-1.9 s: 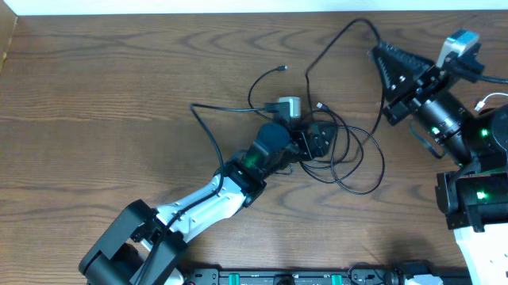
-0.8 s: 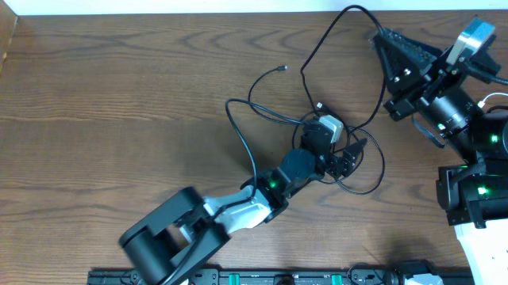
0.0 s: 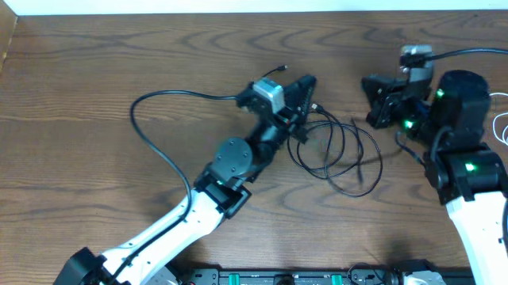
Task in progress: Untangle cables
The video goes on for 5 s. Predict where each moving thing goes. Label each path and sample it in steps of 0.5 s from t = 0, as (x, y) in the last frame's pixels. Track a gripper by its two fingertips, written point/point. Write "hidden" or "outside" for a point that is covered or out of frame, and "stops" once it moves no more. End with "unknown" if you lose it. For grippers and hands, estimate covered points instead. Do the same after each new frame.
short black cable: (335, 144) (327, 170) (291, 153) (269, 153) (263, 155) (281, 157) (285, 161) (281, 161) (270, 159) (257, 151) (253, 153)
robot's left gripper: (312, 76)/(314, 77) (295, 82)/(296, 83) (193, 50)/(195, 50) (187, 56)/(189, 56) (198, 58)/(200, 58) (233, 91)/(234, 91) (280, 126)/(281, 127) (279, 123)/(279, 124) (271, 109)/(272, 109) (272, 110)/(273, 110) (270, 115)/(271, 116)
robot's right gripper: (362, 82)/(362, 82) (321, 123)/(323, 123) (335, 130)/(367, 133) (314, 132)/(344, 151) (300, 147)/(300, 147) (325, 105)/(325, 105) (318, 113)/(318, 113) (301, 122)/(301, 122) (286, 131)/(292, 122) (275, 138)/(281, 124) (280, 131)/(280, 131)

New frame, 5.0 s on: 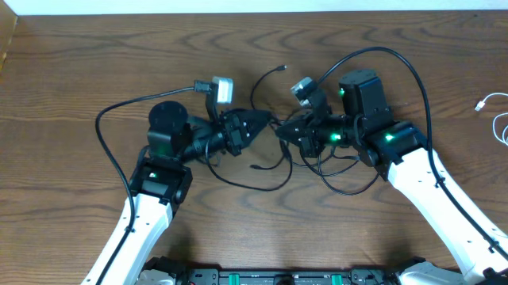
short black cable: (253, 153) (271, 150) (271, 147) (289, 146) (298, 143) (296, 144) (294, 147) (356, 90) (416, 44) (457, 47) (442, 52)
robot's left gripper: (270, 115)/(271, 116) (226, 151)/(255, 151) (180, 157)/(216, 156) (174, 156)/(211, 154) stops
robot's right gripper: (280, 131)/(280, 131) (295, 128)/(295, 128) (292, 129)/(292, 129) (321, 126)/(321, 126) (333, 149)/(338, 150) (327, 159)/(342, 161) (336, 156)/(336, 156) (354, 60)/(354, 60) (456, 29)/(456, 29) (471, 65)/(475, 67) (450, 60)/(486, 78)

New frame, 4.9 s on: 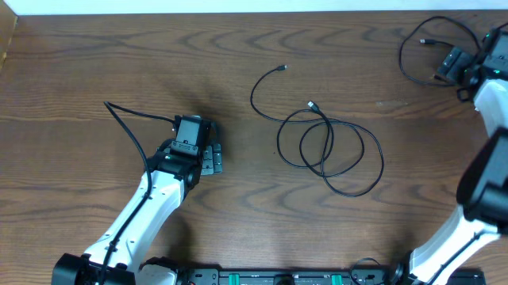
long black cable: (321, 139) (321, 139) (321, 139) (315, 138) (323, 122) (342, 97) (354, 82) (355, 84) (355, 84) (351, 85) (338, 88)
robot's right gripper: (452, 60)/(486, 78) (368, 111)/(403, 126) (333, 152)/(368, 168) (311, 152)/(344, 170) (326, 158)/(338, 165) (359, 112)/(359, 112) (372, 48)/(372, 48) (323, 68)/(339, 68) (399, 67)/(428, 84) (405, 93)/(415, 100) (370, 82)/(370, 82)

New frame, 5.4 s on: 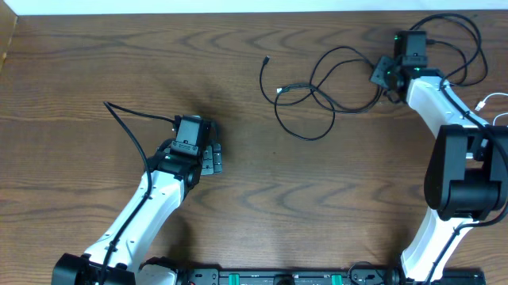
robot's right gripper: (377, 69)/(397, 78) (398, 30)/(438, 44) (422, 36)/(470, 53) (453, 93)/outside (467, 178)/outside (486, 228)/outside (483, 254)/outside (450, 191)/outside (412, 156)/(463, 159) (391, 152)/(435, 153) (395, 155)/(438, 162)

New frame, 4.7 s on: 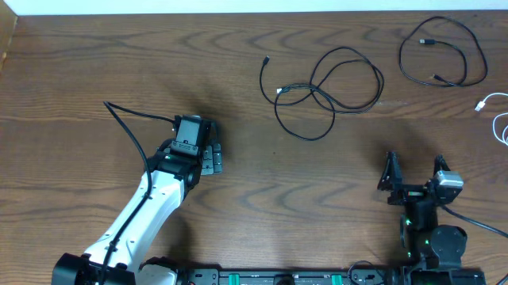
robot's left gripper: (173, 156)/(210, 154) (173, 156)/(210, 154) (173, 156)/(210, 154) (173, 156)/(210, 154) (173, 156)/(210, 154) (173, 156)/(210, 154) (173, 155)/(210, 154) (173, 155)/(210, 153) (173, 162)/(210, 161) (151, 161)/(192, 156) (137, 178)/(181, 171)

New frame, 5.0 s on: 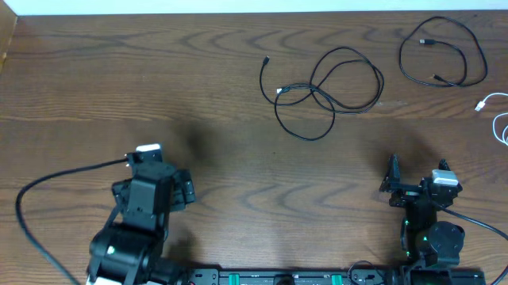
robot's left gripper: (137, 178)/(181, 171) (129, 198)/(175, 190) (122, 210)/(169, 203) (119, 217)/(166, 210) (119, 213)/(165, 207) (119, 209)/(165, 203) (122, 178)/(172, 177) (148, 165)/(193, 167) (138, 170)/(180, 167) (137, 163)/(179, 159) (137, 162)/(180, 160)

